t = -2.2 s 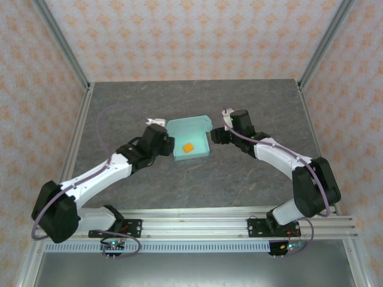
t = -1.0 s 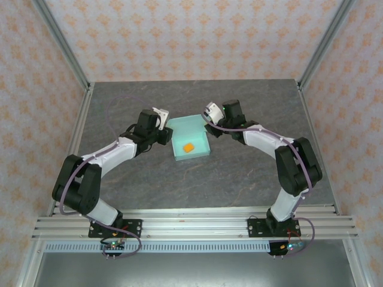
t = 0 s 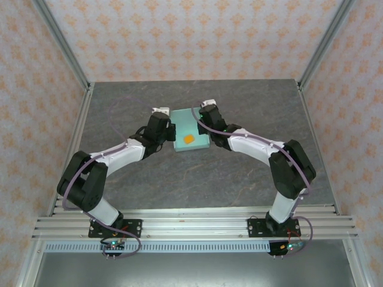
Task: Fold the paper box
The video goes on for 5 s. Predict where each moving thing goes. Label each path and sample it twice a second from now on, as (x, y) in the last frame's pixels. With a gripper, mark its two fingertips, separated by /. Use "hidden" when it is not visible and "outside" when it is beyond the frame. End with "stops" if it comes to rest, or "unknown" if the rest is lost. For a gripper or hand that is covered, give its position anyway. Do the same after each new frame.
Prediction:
mint green paper box: (190, 129) (190, 130) (191, 133) (192, 136) (192, 140) (192, 141) (189, 141) (186, 140) stops
small orange block: (189, 139) (189, 140) hidden hidden (189, 145) (189, 145) (186, 144) (184, 143) stops
robot's left gripper: (170, 126)/(171, 126) (172, 126)/(172, 126) (173, 131)/(173, 131) (174, 136)/(174, 136) (174, 139)/(174, 139) (174, 142)/(174, 142) (172, 143)/(172, 143) (168, 143)/(168, 143) stops
robot's right gripper: (205, 119)/(206, 119) (206, 119)/(206, 119) (206, 123)/(207, 123) (207, 127)/(208, 127) (208, 131)/(208, 131) (208, 135)/(210, 135) (206, 137)/(213, 137) (205, 143)/(216, 142) (206, 121)/(218, 121) (194, 123)/(206, 122) (196, 130)/(207, 130)

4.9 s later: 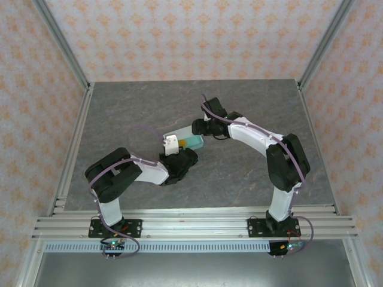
robot's left gripper: (168, 144)/(168, 144) (165, 145)/(170, 144) (159, 150)/(169, 150) (151, 129)/(163, 128) (161, 136)/(171, 135) (162, 136)/(173, 134) (161, 134)/(173, 132) (173, 116)/(186, 118) (180, 126)/(190, 128) (174, 131)/(186, 133) (173, 132)/(183, 132)
robot's right gripper: (196, 129)/(207, 129) (197, 132)/(207, 133) (197, 132)/(208, 132) (198, 132)/(209, 132) (201, 135)/(211, 134) (201, 135)/(210, 134) (202, 131)/(213, 130) (200, 154)/(210, 152) (201, 151)/(212, 149) (203, 155)/(214, 156) (200, 149)/(206, 153)

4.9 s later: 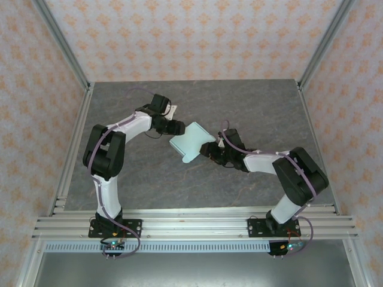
mint green paper box: (192, 142) (189, 139) (189, 137) (196, 138) (200, 140) stops
robot's left gripper: (172, 130)/(183, 131) (174, 133)/(184, 133) (175, 134)/(184, 133) (182, 139)/(189, 138) (186, 142)/(194, 141) (184, 141)/(192, 140) (174, 139)/(186, 140) (185, 148)/(201, 155) (186, 146)/(203, 152) (190, 145)/(200, 150) (184, 139)/(191, 144)
robot's right gripper: (201, 150)/(207, 154) (200, 146)/(201, 147) (201, 141)/(201, 141) (203, 132)/(203, 132) (203, 130)/(203, 130) (203, 134)/(203, 134) (202, 135)/(202, 135) (202, 134)/(202, 134) (202, 134)/(202, 134) (203, 134)/(203, 134) (217, 118)/(225, 118)

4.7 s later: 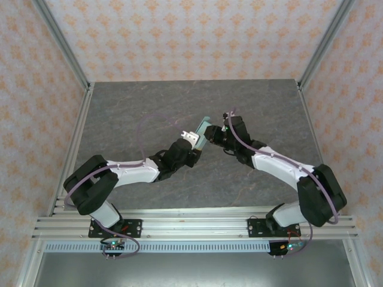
robot's left gripper: (189, 144)/(198, 149) (184, 139)/(190, 144) (188, 138)/(192, 145) (190, 141)/(193, 149) (192, 138)/(195, 145) (191, 138)/(195, 145) (192, 139)/(195, 145) (192, 139)/(195, 146) (188, 140)/(192, 149) stops
robot's right gripper: (207, 130)/(211, 132) (220, 116)/(228, 114) (218, 127)/(224, 121) (221, 132)/(223, 129) (223, 128)/(223, 128) (222, 129)/(222, 129) (222, 130)/(222, 130) (222, 132)/(222, 132) (220, 132)/(220, 132) stops

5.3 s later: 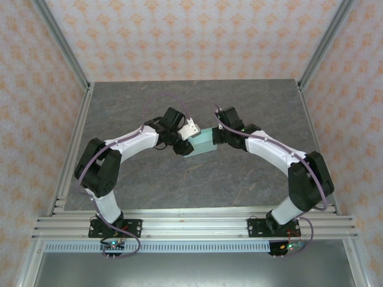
robot's left gripper: (186, 141)/(191, 149) (185, 139)/(191, 148) (183, 133)/(193, 144) (175, 131)/(185, 138) (174, 134)/(178, 137) (177, 138)/(177, 138) (180, 138)/(180, 138) (178, 136)/(180, 137) (177, 131)/(182, 132) stops

